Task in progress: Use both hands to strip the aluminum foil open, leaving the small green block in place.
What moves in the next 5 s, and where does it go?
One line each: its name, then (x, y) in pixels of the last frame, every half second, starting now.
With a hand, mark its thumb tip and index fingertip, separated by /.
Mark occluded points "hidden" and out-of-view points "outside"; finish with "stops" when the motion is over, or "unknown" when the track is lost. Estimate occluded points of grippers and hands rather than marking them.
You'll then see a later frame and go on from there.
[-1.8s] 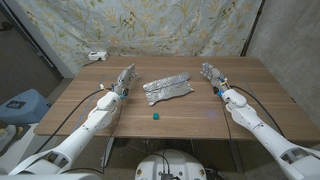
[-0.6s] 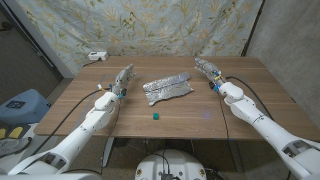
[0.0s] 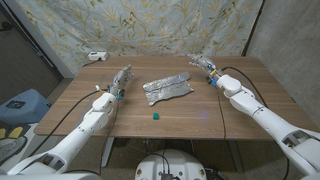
left robot hand: (130, 64)/(131, 67) (127, 65)/(129, 67) (125, 65)/(127, 68) (123, 65)/(125, 69) (123, 65)/(125, 69) (123, 65)/(125, 69) (124, 65)/(126, 69) (125, 65)/(126, 69) (126, 66)/(128, 69) stops
right robot hand: (190, 56)/(188, 55) (184, 56)/(182, 53) (178, 57)/(177, 53) (173, 62)/(173, 55) (170, 66)/(167, 58) (166, 70)/(162, 60) (164, 74)/(159, 63) (163, 76)/(157, 66) (164, 78)/(158, 69) (166, 80)/(161, 73) (168, 83)/(162, 76)

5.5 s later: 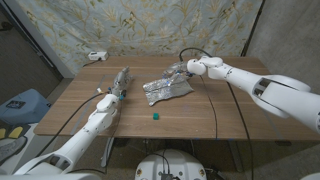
right robot hand: (169, 85)/(163, 78) (168, 86)/(162, 78) (167, 86)/(162, 78) (166, 87)/(162, 78) (166, 87)/(162, 78) (166, 87)/(162, 79) (168, 87)/(164, 80) (169, 88)/(166, 80) (169, 86)/(166, 79) (169, 83)/(166, 76) (170, 80)/(168, 74)

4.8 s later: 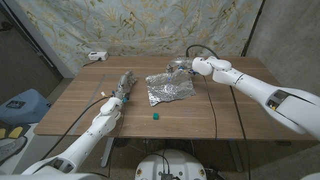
aluminum foil roll with loose sheet: (170, 87) (171, 84) (172, 82) (173, 81) (175, 79) (177, 76) (178, 73) (180, 71) (182, 70) (183, 69) (184, 67)
left robot hand: (131, 70)/(134, 73) (133, 69)/(134, 71) (133, 67)/(135, 69) (135, 67)/(137, 69) (136, 66)/(138, 69) (137, 67)/(139, 69) (138, 67)/(140, 69) (139, 67)/(142, 69) (141, 66)/(143, 69) (143, 65)/(145, 68) (144, 64)/(146, 67)
right robot hand: (169, 81)/(167, 75) (170, 78)/(169, 72) (172, 76)/(170, 70) (174, 74)/(173, 68) (176, 71)/(176, 66) (178, 69)/(179, 64) (180, 66)/(181, 62) (182, 64)/(184, 60) (184, 63)/(186, 60) (186, 62)/(188, 60) (188, 62)/(189, 59)

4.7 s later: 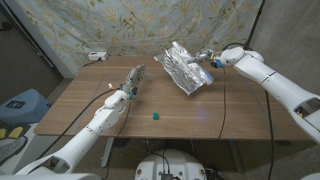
aluminum foil roll with loose sheet: (184, 68) (185, 67) (185, 66) (183, 66) (182, 67) (181, 68) (181, 68) (181, 69) (181, 70) (180, 72) (177, 72)
left robot hand: (143, 64)/(146, 67) (145, 64)/(147, 67) (146, 63)/(149, 65) (148, 62)/(152, 61) (150, 60)/(155, 59) (154, 59)/(159, 57) (160, 59)/(164, 58) (164, 60)/(167, 59) (168, 61)/(170, 61) (171, 63)/(172, 63) (172, 65)/(173, 64)

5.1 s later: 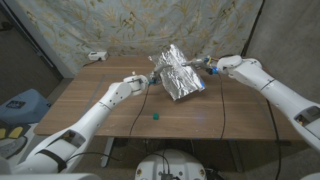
left robot hand: (172, 66)/(173, 64) (171, 66)/(172, 65) (169, 67)/(171, 66) (168, 67)/(170, 66) (167, 67)/(170, 66) (168, 66)/(170, 66) (168, 66)/(170, 66) (168, 66)/(169, 66) stops
right robot hand: (182, 65)/(184, 62) (181, 64)/(183, 62) (181, 64)/(183, 62) (181, 64)/(182, 63) (182, 64)/(182, 64) (183, 65)/(182, 65) (182, 65)/(181, 66) stops

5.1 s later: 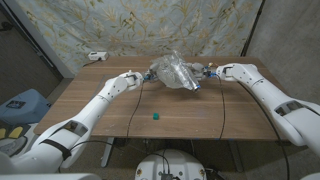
right robot hand: (182, 65)/(181, 67) (182, 65)/(181, 67) (183, 66)/(182, 69) (184, 67)/(182, 70) (186, 67)/(182, 71) stops

